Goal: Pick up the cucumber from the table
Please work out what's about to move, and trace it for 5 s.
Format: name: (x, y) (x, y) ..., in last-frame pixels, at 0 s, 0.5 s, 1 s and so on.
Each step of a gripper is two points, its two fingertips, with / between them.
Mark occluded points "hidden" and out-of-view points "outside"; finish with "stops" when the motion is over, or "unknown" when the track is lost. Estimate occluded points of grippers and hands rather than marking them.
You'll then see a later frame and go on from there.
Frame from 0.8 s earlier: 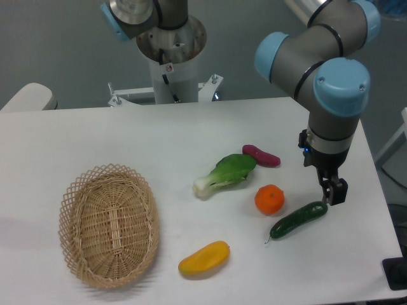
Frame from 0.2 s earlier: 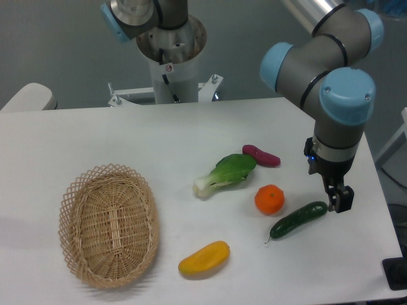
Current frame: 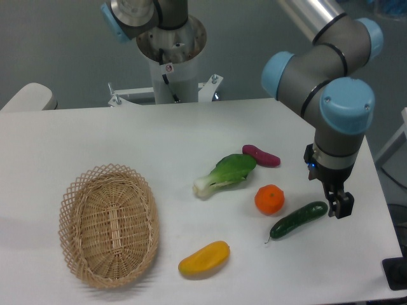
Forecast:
dark green cucumber: (299, 219) (299, 219) (299, 219) (299, 219) (299, 219) (299, 221) (301, 224) (288, 226) (255, 223) (238, 215) (237, 213)
gripper: (332, 213)/(314, 180) (331, 225)/(309, 194) (326, 235)/(305, 205) (318, 231)/(298, 202) (315, 228)/(295, 200) (308, 224)/(299, 212) (307, 220)/(306, 218) (302, 226)/(301, 225) (259, 218)/(258, 217) (242, 211)/(241, 210) (245, 210)/(243, 209)

